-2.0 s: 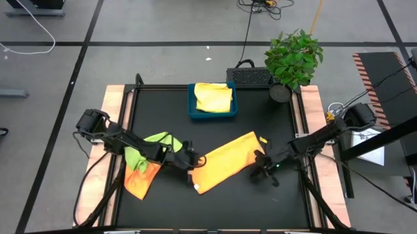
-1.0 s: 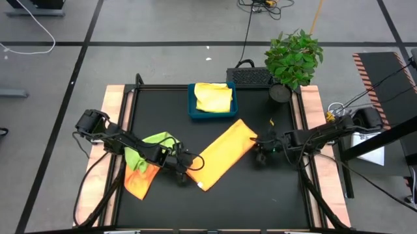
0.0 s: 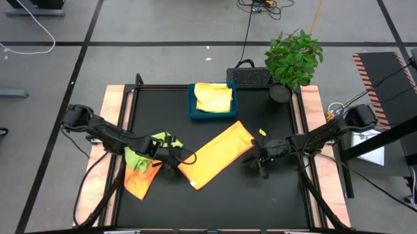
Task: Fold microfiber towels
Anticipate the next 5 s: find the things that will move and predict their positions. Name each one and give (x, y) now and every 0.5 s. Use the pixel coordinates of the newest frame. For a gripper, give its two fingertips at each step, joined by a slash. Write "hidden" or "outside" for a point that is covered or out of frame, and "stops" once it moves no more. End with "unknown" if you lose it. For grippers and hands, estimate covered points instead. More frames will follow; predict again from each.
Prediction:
left gripper: (178, 160)/(172, 169) (180, 162)/(173, 174) (182, 164)/(178, 176) (182, 167)/(180, 176) (182, 165)/(182, 173) (182, 166)/(182, 168) (185, 166)/(185, 168) (188, 165)/(188, 167) (192, 163)/(191, 164) (193, 162)/(192, 163) (194, 160)/(194, 161)
right gripper: (251, 147)/(242, 162) (249, 149)/(239, 163) (248, 150)/(238, 162) (246, 150)/(237, 158) (236, 155)/(237, 159) (238, 157)/(238, 161) (220, 173)/(224, 182) (205, 182)/(209, 194) (202, 181)/(204, 193) stops

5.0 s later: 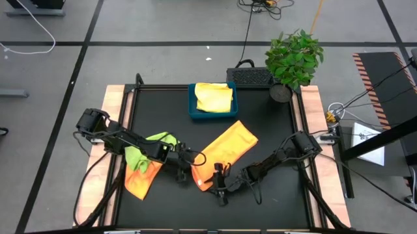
orange microfiber towel: (223, 155) (223, 155) (223, 155) (223, 155) (223, 155) (223, 155) (223, 155) (223, 161) (216, 170) (217, 173) (221, 167)
left gripper: (194, 160)/(194, 161) (194, 160)/(194, 162) (194, 161)/(194, 162) (194, 161)/(194, 162) (194, 161)/(194, 162) (194, 162)/(194, 163) (194, 162)/(194, 164) (191, 177)/(190, 178) (194, 194)/(193, 196) (202, 198)/(201, 199) (211, 179)/(211, 181)
right gripper: (204, 182)/(206, 191) (204, 183)/(205, 193) (204, 184)/(204, 195) (203, 185)/(203, 198) (205, 184)/(204, 196) (205, 185)/(204, 193) (205, 187)/(205, 191) (212, 192)/(212, 194) (222, 198)/(222, 200) (231, 194)/(231, 196) (239, 172)/(239, 174)

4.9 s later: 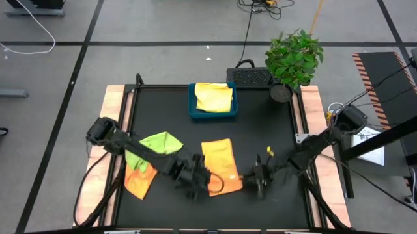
orange microfiber towel: (221, 168) (221, 162) (218, 158) (219, 155) (219, 155) (219, 155) (219, 155) (219, 155) (220, 155) (220, 152) (218, 148)
left gripper: (212, 185)/(211, 186) (210, 159)/(210, 160) (207, 148)/(206, 149) (207, 144)/(206, 145) (207, 142)/(206, 144) (207, 141)/(206, 143) (207, 140)/(206, 142) (207, 140)/(207, 142) (208, 140)/(207, 142) (211, 135)/(210, 137) (214, 128)/(213, 131)
right gripper: (240, 177)/(240, 178) (234, 155)/(234, 156) (230, 150)/(230, 151) (231, 146)/(231, 148) (230, 148)/(230, 151) (229, 151)/(229, 157) (229, 154)/(229, 161) stops

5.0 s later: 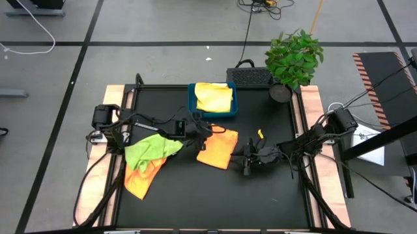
left gripper: (214, 128)/(213, 131) (210, 138)/(208, 146) (207, 147)/(205, 153) (204, 156)/(202, 160) (202, 159)/(202, 164) (202, 159)/(204, 168) (216, 161)/(211, 170) (218, 160)/(212, 168) (217, 162)/(212, 168) (218, 162)/(212, 166) (217, 160)/(212, 164)
right gripper: (230, 154)/(231, 161) (230, 153)/(231, 160) (232, 147)/(233, 152) (235, 140)/(236, 144) (235, 145)/(235, 150) (233, 157)/(231, 166) (228, 162)/(229, 173) (224, 163)/(224, 173) (224, 163)/(223, 170) (223, 163)/(222, 168) (222, 162)/(220, 167)

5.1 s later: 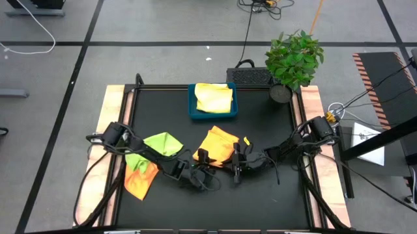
orange microfiber towel: (216, 147) (216, 147) (216, 150) (215, 152) (215, 145) (216, 131) (217, 117) (216, 111) (214, 107) (213, 103) (212, 104)
left gripper: (217, 160)/(212, 164) (219, 162)/(213, 164) (218, 162)/(213, 164) (216, 162)/(214, 163) (214, 153)/(212, 154) (210, 137)/(209, 139) (207, 121)/(206, 123) (205, 112)/(204, 114) (203, 104)/(202, 105) (201, 96)/(200, 97) (202, 96)/(201, 98)
right gripper: (222, 162)/(220, 166) (222, 162)/(221, 166) (224, 158)/(224, 162) (226, 154)/(226, 157) (228, 143)/(228, 145) (229, 127)/(230, 129) (230, 110)/(231, 112) (230, 103)/(230, 105) (229, 99)/(229, 101) (228, 94)/(228, 96) (228, 96)/(228, 98)

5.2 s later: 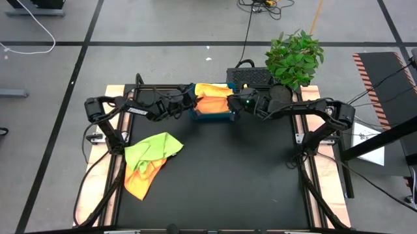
left gripper: (203, 98)/(202, 99) (202, 98)/(201, 99) (200, 96)/(199, 99) (201, 94)/(202, 98) (202, 92)/(207, 98) (194, 100)/(196, 109) (180, 120)/(177, 133) (172, 129)/(170, 140) (168, 131)/(166, 142) stops
right gripper: (227, 97)/(227, 99) (226, 97)/(226, 99) (225, 95)/(225, 98) (224, 93)/(225, 99) (222, 93)/(224, 102) (229, 106)/(227, 115) (240, 135)/(240, 143) (238, 149)/(239, 157) (237, 150)/(237, 157) (237, 146)/(237, 153) (237, 146)/(237, 153)

